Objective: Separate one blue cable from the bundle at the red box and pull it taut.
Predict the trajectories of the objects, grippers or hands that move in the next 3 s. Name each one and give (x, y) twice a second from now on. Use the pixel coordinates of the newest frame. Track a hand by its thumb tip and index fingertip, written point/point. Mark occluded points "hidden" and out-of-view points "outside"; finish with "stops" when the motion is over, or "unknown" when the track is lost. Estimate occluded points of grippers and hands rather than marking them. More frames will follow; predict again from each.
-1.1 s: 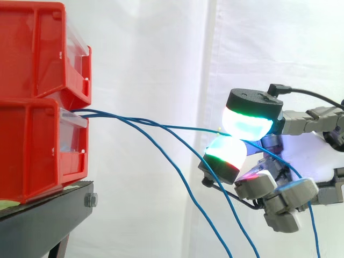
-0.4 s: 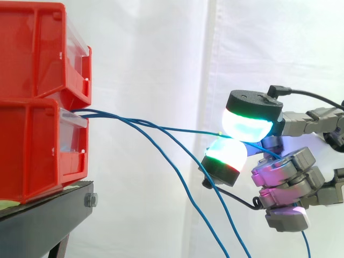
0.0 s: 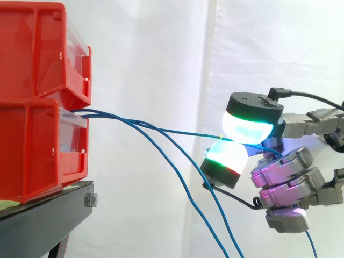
blue cable with yellow marker: (217, 137) (218, 137) (218, 137) (224, 145) (241, 127) stops
robot hand with glowing fingertips: (244, 139)/(232, 145) (244, 139)/(232, 145) (244, 139)/(232, 145) (252, 148)/(240, 154) (287, 131)/(274, 137) stops

